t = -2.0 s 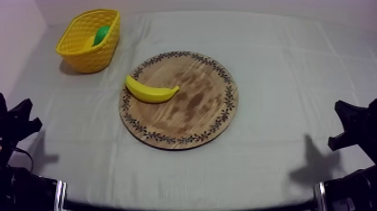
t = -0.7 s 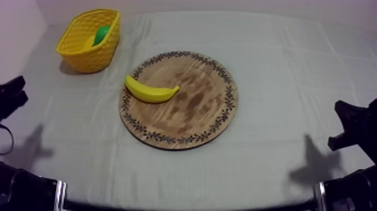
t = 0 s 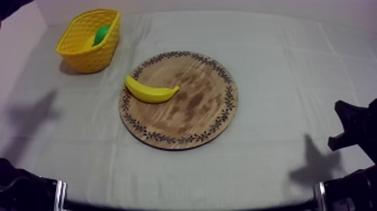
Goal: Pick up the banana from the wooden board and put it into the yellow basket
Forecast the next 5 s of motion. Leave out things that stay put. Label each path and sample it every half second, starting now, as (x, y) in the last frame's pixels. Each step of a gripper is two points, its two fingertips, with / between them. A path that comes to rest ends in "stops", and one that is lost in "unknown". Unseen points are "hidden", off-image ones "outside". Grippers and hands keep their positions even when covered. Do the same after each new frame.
robot's left gripper: outside outside outside (99, 10)/(99, 10) (87, 30)/(116, 19) (85, 47)/(120, 35) (95, 70)/(129, 63) (109, 84)/(140, 79) (119, 86)/(147, 79) (125, 94)/(151, 88) (128, 95)/(151, 90)

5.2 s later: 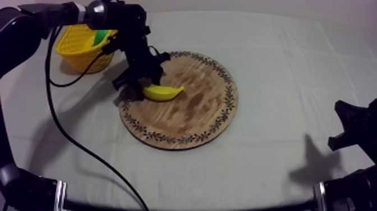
yellow banana: (156, 91) (156, 92) (140, 64) (105, 43) (70, 23) (55, 12) (69, 17) (84, 22) (86, 28) (88, 34) (92, 38)
robot's left gripper: (131, 94)/(150, 90) (133, 91)/(146, 88) (116, 63)/(130, 59) (68, 46)/(81, 43) (40, 17)/(52, 15) outside outside (77, 10)/(87, 10) (79, 15)/(88, 16) (65, 16)/(89, 14) (51, 4)/(69, 1)

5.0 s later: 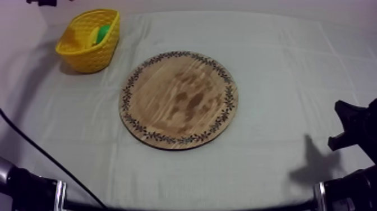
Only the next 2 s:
robot's left gripper: (51, 4)/(69, 1) outside (6, 12)/(7, 12) (10, 69)/(10, 69) (27, 104)/(27, 104)

